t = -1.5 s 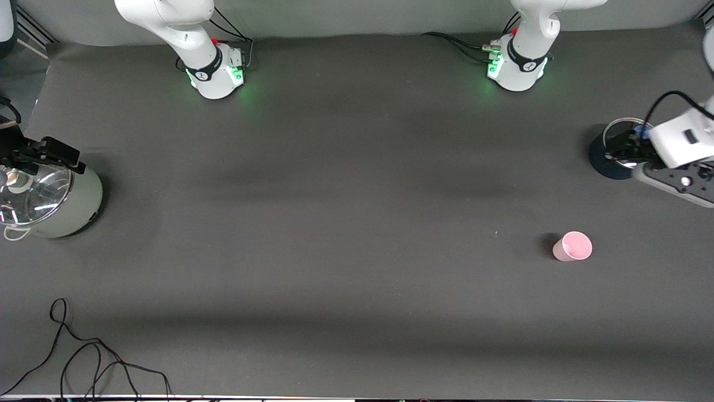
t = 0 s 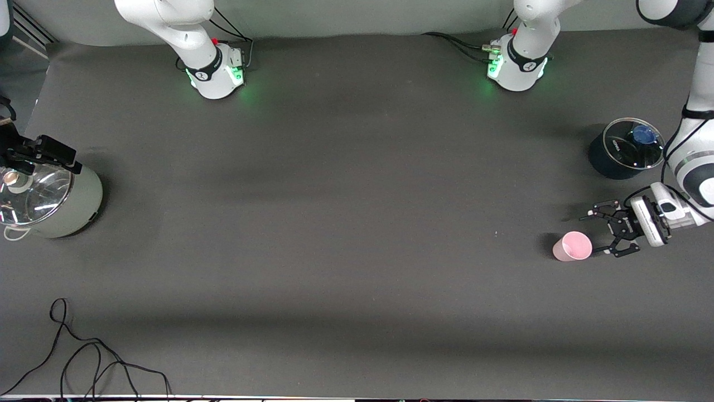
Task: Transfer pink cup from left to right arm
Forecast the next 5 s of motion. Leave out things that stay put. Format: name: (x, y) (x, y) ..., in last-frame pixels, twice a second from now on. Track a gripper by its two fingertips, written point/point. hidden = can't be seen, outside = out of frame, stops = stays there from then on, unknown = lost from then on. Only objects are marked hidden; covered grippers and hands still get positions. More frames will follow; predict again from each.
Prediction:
pink cup: (572, 247) (572, 248) (569, 251) (560, 258) (499, 279) (432, 297) (358, 262) (283, 223) (272, 215) (266, 210) (263, 207)
robot's left gripper: (581, 221)/(593, 250) (570, 231)/(582, 260) (559, 237)/(569, 264) (546, 251)/(554, 272) (484, 270)/(490, 293) (413, 288)/(425, 313) (318, 264)/(335, 290) (265, 221)/(281, 246) (248, 203)/(264, 228) stops
robot's right gripper: (34, 171)/(78, 170) (33, 169)/(77, 169) (31, 167)/(75, 166) (34, 169)/(77, 168) (34, 169)/(78, 169) (32, 171)/(77, 170) (34, 172)/(77, 170) (28, 172)/(73, 171) (21, 167)/(67, 168) (65, 168)/(111, 170) (139, 185)/(185, 186)

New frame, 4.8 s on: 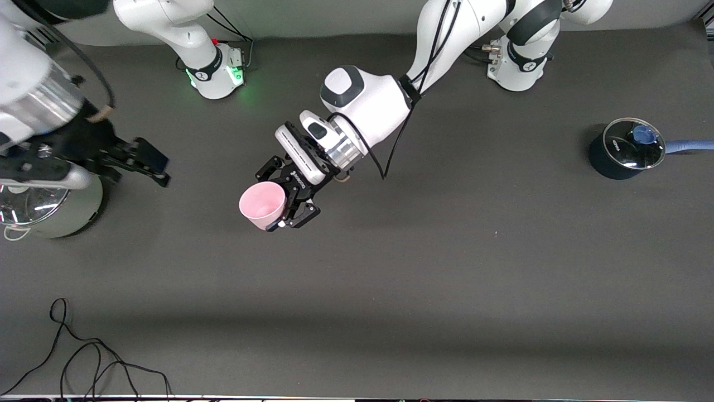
pink cup: (263, 207) (263, 207) (263, 207) (263, 207) (263, 207) (263, 207) (263, 207) (263, 207) (256, 215) (239, 225) (176, 250)
robot's left gripper: (249, 206)/(266, 230) (249, 206)/(266, 230) (249, 206)/(266, 230) (249, 206)/(266, 230) (250, 207)/(266, 231) (252, 209)/(268, 233) (252, 209)/(269, 233) (250, 207)/(266, 231) (251, 202)/(274, 236) (266, 213)/(289, 247) (343, 228)/(357, 267)
robot's right gripper: (120, 181)/(165, 183) (159, 179)/(205, 181) (190, 181)/(237, 181) (191, 193)/(239, 191) (199, 208)/(247, 206) (207, 215)/(253, 214) (215, 218)/(255, 217) (245, 214)/(250, 214) (239, 217)/(242, 217) (223, 225)/(225, 225) (161, 246)/(163, 247)

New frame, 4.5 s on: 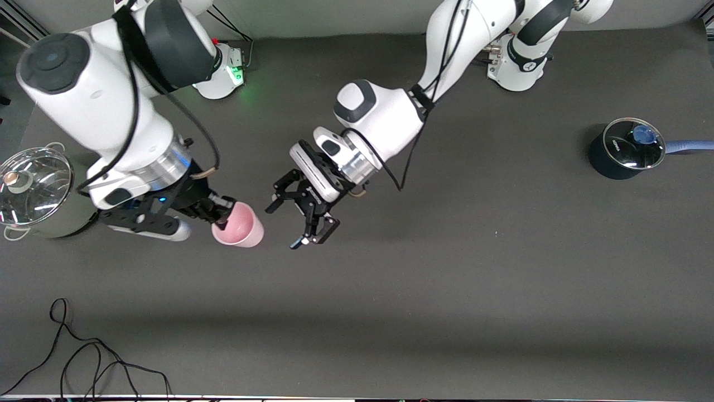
pink cup: (238, 226) (172, 251) (118, 261) (87, 269) (120, 272) (131, 270) (141, 267) stops
robot's left gripper: (268, 214)/(291, 248) (352, 230)/(366, 270) (455, 217)/(465, 258) (571, 195)/(606, 230) (585, 177)/(630, 187) (556, 162)/(601, 168) (552, 148)/(593, 152) (543, 139)/(586, 143) (582, 171)/(630, 172) (581, 179)/(628, 181) (580, 177)/(626, 179)
robot's right gripper: (219, 226)/(221, 227) (155, 248)/(157, 249) (67, 258)/(68, 260) (71, 265)/(73, 265) (113, 272)/(114, 272) (130, 268)/(131, 268) (123, 272)/(132, 272) (99, 269)/(130, 268) (56, 227)/(93, 224) (23, 197)/(67, 192) (54, 189)/(96, 183)

